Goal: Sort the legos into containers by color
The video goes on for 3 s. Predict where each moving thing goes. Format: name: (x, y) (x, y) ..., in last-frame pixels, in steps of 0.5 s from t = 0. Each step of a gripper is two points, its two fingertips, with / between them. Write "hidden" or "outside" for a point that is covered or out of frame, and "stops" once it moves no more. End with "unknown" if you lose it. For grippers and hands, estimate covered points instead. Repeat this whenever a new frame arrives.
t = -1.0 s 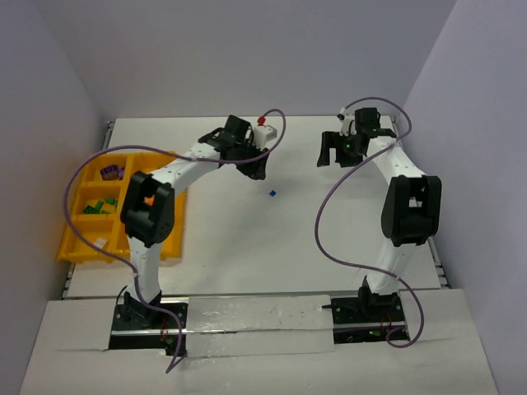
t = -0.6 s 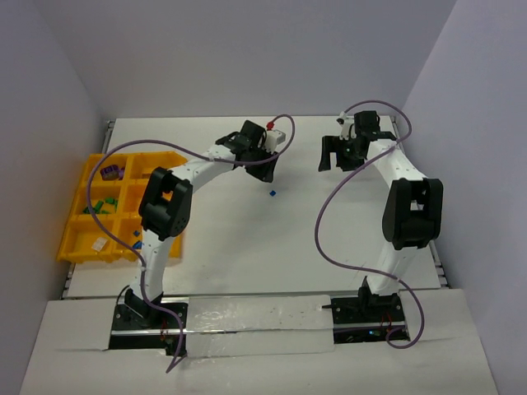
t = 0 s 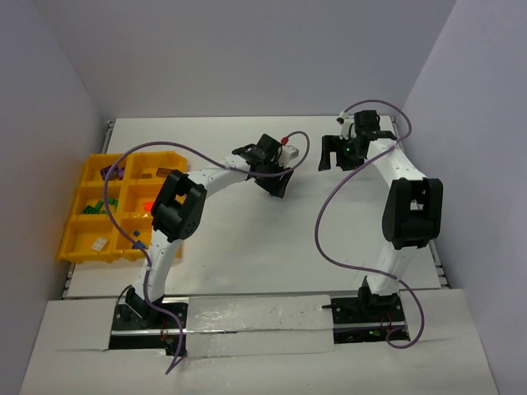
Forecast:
small blue lego brick: (273, 193) hidden hidden hidden hidden hidden (140, 239)
robot's left gripper: (272, 189)/(283, 196) (271, 192)/(278, 196) (271, 191)/(275, 194) (266, 193)/(268, 195) (192, 166)/(195, 167) (150, 227)/(153, 228) (145, 236)/(148, 237)
robot's right gripper: (320, 169)/(342, 169) (319, 169)/(341, 169) (319, 169)/(341, 169) (318, 169)/(340, 169) (313, 172)/(334, 172) (297, 178)/(317, 174) (296, 179)/(316, 174)

